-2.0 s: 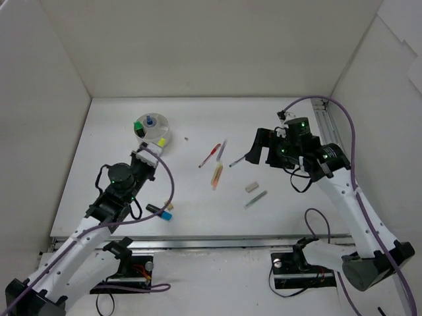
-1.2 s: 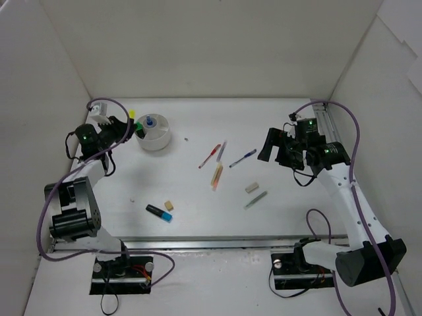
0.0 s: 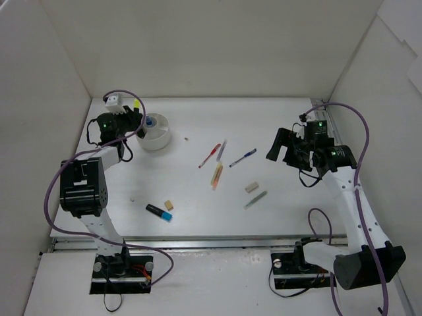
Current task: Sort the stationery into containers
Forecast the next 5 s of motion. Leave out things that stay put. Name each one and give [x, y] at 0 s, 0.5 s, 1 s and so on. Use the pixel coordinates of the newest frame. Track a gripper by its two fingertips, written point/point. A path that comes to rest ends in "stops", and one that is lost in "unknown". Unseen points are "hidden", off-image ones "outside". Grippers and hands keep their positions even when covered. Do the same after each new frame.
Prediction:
yellow-capped highlighter: [136, 109] [137, 113] [139, 113] hidden hidden [141, 123] stops
blue-capped highlighter: [159, 212] [159, 212] [159, 212] [159, 212] [159, 212] [159, 212] [159, 212] [159, 212] [163, 214] [181, 206] [206, 200]
robot's left gripper: [139, 114]/[141, 114] [139, 118]/[141, 117] [141, 118]/[143, 117] [139, 118]/[143, 118] [131, 117]/[145, 114] [107, 132]/[129, 124] [95, 186]/[114, 171] [99, 195]/[117, 179] [101, 194]/[119, 178] [130, 178]/[148, 171] [193, 184]/[205, 204]
robot's right gripper: [268, 156]/[289, 163] [268, 157]/[290, 165] [271, 158]/[293, 166] [271, 159]/[293, 166] [270, 159]/[292, 166] [223, 185]/[243, 175] [174, 226]/[185, 206] [161, 231]/[170, 213] [170, 224]/[172, 220] [188, 210]/[190, 208] [211, 206]/[214, 207]

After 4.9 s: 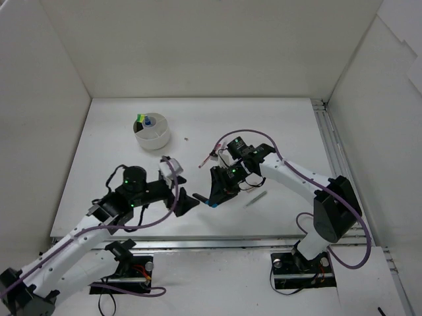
yellow-capped highlighter: [141, 123] [141, 123] [141, 123] [141, 123] [141, 123] [141, 123] [141, 123] [141, 123] [141, 123] [143, 123] [151, 120]
blue-capped highlighter: [205, 200] [212, 201] hidden hidden hidden [122, 115] [127, 114] [131, 112] [135, 113] [139, 116] [148, 114]
green-capped highlighter: [138, 123] [138, 123] [138, 123] [138, 123] [138, 123] [138, 123] [138, 123] [138, 123] [139, 122] [143, 120] [152, 117]
robot's left gripper: [186, 182]/[199, 200] [200, 185]/[209, 207] [213, 195]/[215, 202] [211, 192]/[212, 194] [149, 138]/[151, 139] [127, 114]/[129, 115] [133, 106]/[134, 106] [137, 108]/[138, 108] [138, 113]/[140, 113] [135, 118]/[143, 118] [128, 109]/[140, 109]
robot's right gripper: [210, 205]/[213, 205] [216, 204]/[219, 205] [215, 202]/[218, 203] [209, 193]/[222, 197] [233, 170]/[251, 175] [240, 167]/[258, 172] [244, 165]/[262, 169] stops

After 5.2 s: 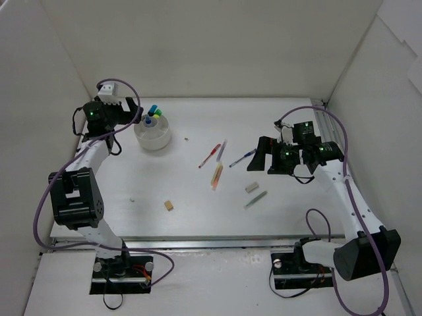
blue pen: [243, 158] [243, 158] [243, 158] [243, 158] [242, 158] [240, 157] [227, 158] [212, 181] [206, 181] [203, 177] [197, 179]
robot's left gripper: [123, 107]/[142, 108] [117, 122]/[137, 118] [128, 163]/[149, 157] [133, 172]/[153, 167] [137, 174]/[156, 168] [134, 172]/[154, 167] [155, 167]/[171, 169] [177, 166]/[188, 173] [184, 164]/[194, 166] [188, 161]/[192, 161] [190, 160]/[191, 160]
robot's right gripper: [248, 169]/[266, 172] [246, 172]/[268, 174] [240, 174]/[261, 177] [234, 154]/[252, 164] [244, 148]/[252, 153] [247, 150]/[248, 150] [217, 148]/[217, 147] [200, 177]/[200, 176] [195, 174]/[195, 173] [191, 170]/[191, 169] [188, 172]/[189, 171]

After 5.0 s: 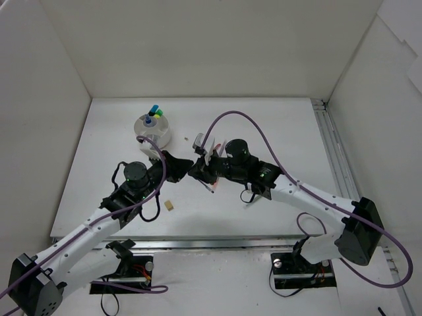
blue pen: [198, 180] [183, 168] [155, 134] [157, 110] [164, 108] [167, 116] [165, 119] stops
red pen: [210, 155] [210, 155] hidden [210, 155] [210, 155] [210, 155] [210, 155] [210, 155] [209, 155] [203, 155] [191, 155]
robot's left gripper: [191, 161]/[191, 161] [180, 154]/[180, 154] [145, 121]/[146, 121] [157, 101]/[157, 101] [166, 98]/[167, 98] [164, 100]/[172, 103] [147, 102]/[170, 107] [123, 147]/[147, 144] [114, 162]/[137, 154] [118, 163]/[141, 156] [123, 162]/[145, 155]
robot's right gripper: [188, 172]/[189, 171] [180, 171]/[192, 154] [198, 170]/[214, 152] [224, 164]/[244, 151] [232, 160]/[253, 149] [232, 161]/[252, 151] [215, 147]/[235, 145] [194, 147]/[214, 151] [195, 151]/[213, 155] [201, 156]/[202, 156] [192, 157]/[192, 157]

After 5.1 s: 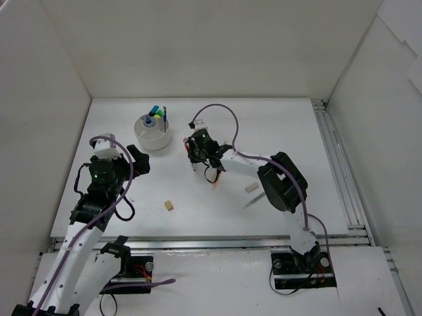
red pen: [189, 155] [166, 113] [160, 99] [160, 102] [162, 109] [163, 119] stops
robot's left gripper: [123, 162]/[146, 155] [122, 163]/[145, 156] [119, 163]/[142, 155] [117, 163]/[140, 155] [116, 163]/[140, 155] [116, 163]/[140, 155] [116, 162]/[140, 156] [141, 159]/[163, 158] [194, 132]/[212, 140] [215, 136]/[231, 146] [216, 144]/[227, 151]
robot's right gripper: [189, 155]/[189, 155] [168, 118]/[169, 118] [160, 102]/[160, 102] [160, 106]/[160, 106] [161, 112]/[162, 112] [162, 121]/[166, 119] [160, 121]/[179, 115] [209, 138]/[230, 140] [264, 153]/[285, 163] [281, 165]/[301, 178] [279, 172]/[300, 183]

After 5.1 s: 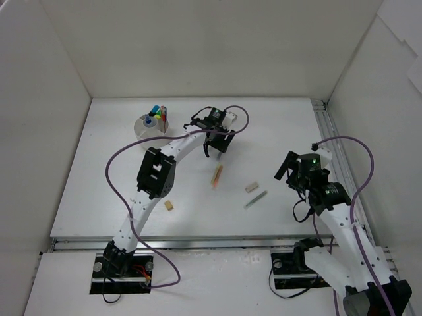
pale purple marker: [222, 150] [218, 147] [196, 129] [172, 113] [162, 111] [160, 115] [159, 119] [158, 121] [158, 121] stops
robot's left gripper: [216, 145]/[226, 151] [220, 147]/[220, 148] [202, 129]/[202, 129] [170, 116]/[170, 116] [165, 115]/[165, 115] [159, 116]/[160, 116] [158, 120]/[158, 120] [158, 122]/[158, 122] [158, 124]/[158, 124] [157, 125]/[159, 126] [150, 115]/[165, 125]
robot's right gripper: [279, 172]/[300, 183] [280, 174]/[301, 186] [281, 175]/[302, 186] [282, 175]/[303, 185] [284, 170]/[307, 179] [285, 167]/[308, 177] [285, 167]/[308, 176] [287, 166]/[310, 176] [289, 166]/[313, 175] [290, 165]/[313, 175] [285, 167]/[308, 175]

